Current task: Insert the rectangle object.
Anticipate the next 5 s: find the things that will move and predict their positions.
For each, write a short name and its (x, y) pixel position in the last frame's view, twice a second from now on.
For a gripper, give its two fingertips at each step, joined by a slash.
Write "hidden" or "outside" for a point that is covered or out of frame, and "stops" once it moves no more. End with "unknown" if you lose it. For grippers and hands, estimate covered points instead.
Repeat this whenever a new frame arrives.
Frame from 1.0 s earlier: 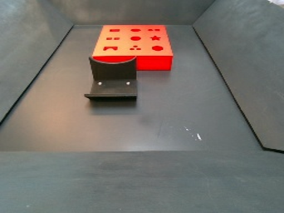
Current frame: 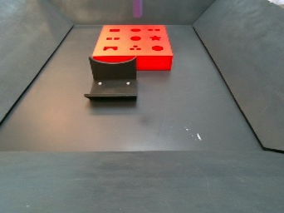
purple rectangular peg: (138, 3) (136, 3) (136, 5) (132, 9) (123, 12) (120, 11) (117, 9) (114, 8) (113, 16) (114, 16) (113, 24)
robot gripper: outside outside outside (133, 4)/(132, 0) (122, 7)/(122, 4) (119, 6)/(119, 2) (116, 3)/(117, 0) (112, 2)/(113, 0) (113, 9)/(113, 6) (113, 10)/(114, 7) (113, 20)/(113, 16)

